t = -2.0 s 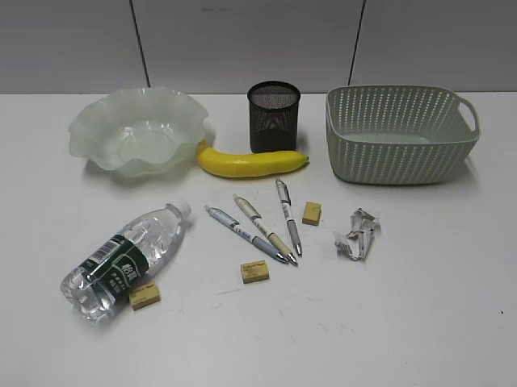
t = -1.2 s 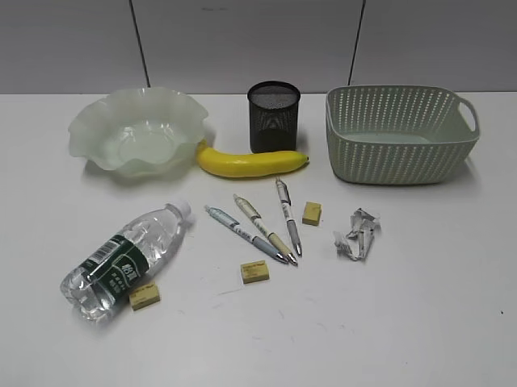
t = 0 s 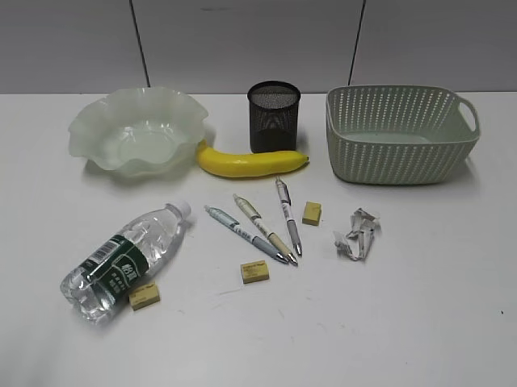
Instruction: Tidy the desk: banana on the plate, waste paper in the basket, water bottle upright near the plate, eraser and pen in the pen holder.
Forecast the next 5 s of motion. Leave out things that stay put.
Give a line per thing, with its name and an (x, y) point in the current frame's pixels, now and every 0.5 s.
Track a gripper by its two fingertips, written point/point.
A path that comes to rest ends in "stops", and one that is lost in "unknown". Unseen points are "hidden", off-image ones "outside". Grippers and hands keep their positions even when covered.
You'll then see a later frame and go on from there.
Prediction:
yellow banana: (251, 161) (251, 161) (251, 161) (251, 161) (251, 161) (251, 161) (251, 161) (242, 165) (237, 76) (176, 24) (130, 80)
pale green wavy plate: (138, 130) (138, 130) (138, 130) (138, 130) (138, 130) (138, 130) (138, 130) (132, 130) (119, 128) (114, 127) (114, 127)
robot's left gripper: outside outside (16, 15)/(38, 17) (124, 49)/(148, 62) (198, 82)/(219, 103) (241, 124)/(255, 153) (246, 150)/(258, 177) (249, 163)/(256, 178) (240, 97)/(247, 114) outside/(209, 4) (144, 75)/(158, 87)

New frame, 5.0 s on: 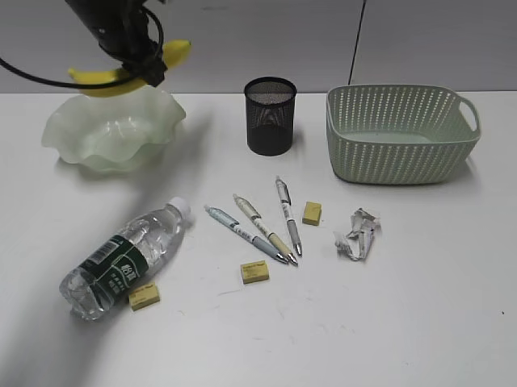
yellow banana: (131, 74) (123, 114) (119, 130) stops
robot's left gripper: (143, 66)/(158, 78) (135, 111)/(150, 121) (113, 81)/(140, 98) outside outside stops
robot's right gripper: outside outside outside outside outside outside outside outside (466, 151)/(505, 151) (353, 193)/(393, 186) (340, 238)/(382, 231)

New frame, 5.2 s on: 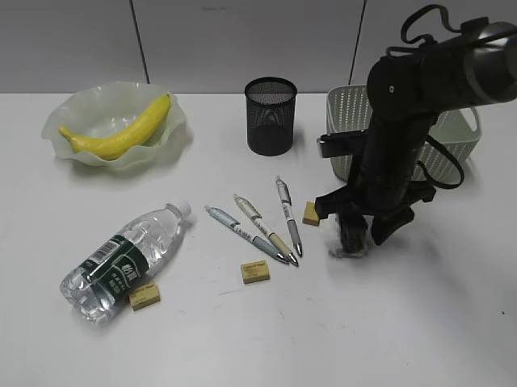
crumpled waste paper: (351, 235) (374, 135) (386, 83) (373, 119) (364, 150) stops
robot's left gripper: outside outside outside outside outside outside outside outside outside/(5, 95) (98, 170)/(136, 185) (110, 231)/(148, 253)
robot's right gripper: (347, 244)/(375, 239) (381, 184)/(382, 184) (407, 61)/(408, 60) (370, 117)/(398, 112) (426, 60)/(476, 51) outside outside outside stops

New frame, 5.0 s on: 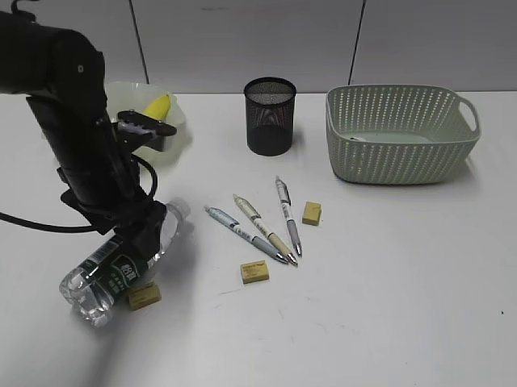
water bottle with green label: (125, 261) (122, 260) (122, 253) (102, 203) (82, 153) (81, 159) (106, 170) (111, 173) (108, 173) (109, 177) (110, 181)
robot's left gripper: (110, 231)/(148, 253) (128, 238)/(157, 254) (128, 228)/(156, 244) (119, 94)/(156, 106) (63, 82)/(106, 90) (60, 142)/(101, 150) (92, 166)/(129, 173) (96, 160)/(134, 167) (88, 161)/(129, 167) (78, 149)/(123, 156) (50, 179)/(100, 188)

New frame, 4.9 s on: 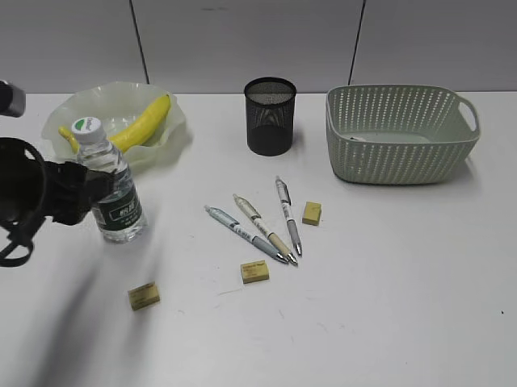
grey and white pen: (288, 216) (288, 216) (288, 216) (288, 216) (288, 216) (288, 216) (289, 216) (290, 216) (287, 186) (282, 140) (265, 96)
robot's left gripper: (59, 175)/(108, 183) outside outside stops
robot's right gripper: outside outside outside outside (487, 141)/outside (303, 125)/(340, 112) (271, 165)/(302, 158) (267, 199)/(296, 193) (279, 209)/(288, 207) (274, 149)/(282, 147) outside

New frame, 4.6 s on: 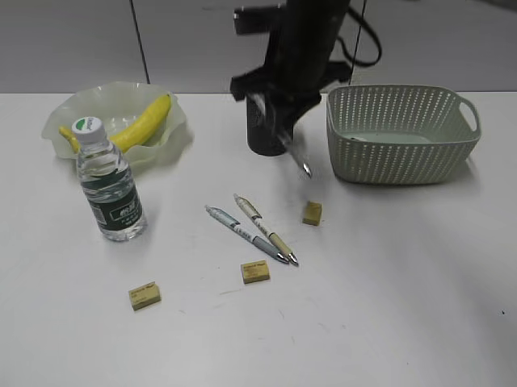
grey and white pen: (281, 135) (263, 90) (246, 46) (258, 58) (266, 94) (271, 102) stops
robot's left gripper: outside outside outside outside outside outside outside outside outside outside outside/(27, 164)
robot's right gripper: (272, 127)/(281, 126) outside (241, 30)/(249, 29) (253, 51)/(260, 50) (251, 80)/(276, 77) (269, 76)/(305, 69) (331, 5)/outside outside outside stops

